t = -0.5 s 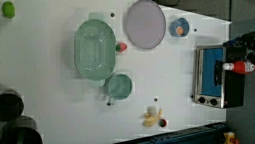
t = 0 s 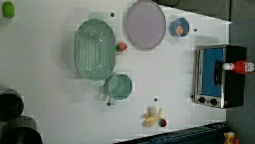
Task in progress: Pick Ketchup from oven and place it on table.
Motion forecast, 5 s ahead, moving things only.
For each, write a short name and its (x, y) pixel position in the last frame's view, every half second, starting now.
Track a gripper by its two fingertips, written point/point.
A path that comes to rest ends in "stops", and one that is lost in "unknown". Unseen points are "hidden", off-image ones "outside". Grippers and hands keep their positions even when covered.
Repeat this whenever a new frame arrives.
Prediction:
red ketchup bottle: (240, 67) (240, 67) (240, 67) (240, 67) (241, 68) (242, 69) (243, 70) (249, 70) hidden (235, 52) (194, 70)
black robot gripper: outside outside outside outside (245, 60)/(244, 78) (244, 61)/(245, 78) (244, 63)/(245, 78) (249, 64)/(252, 78) outside outside (172, 71)/(183, 80)

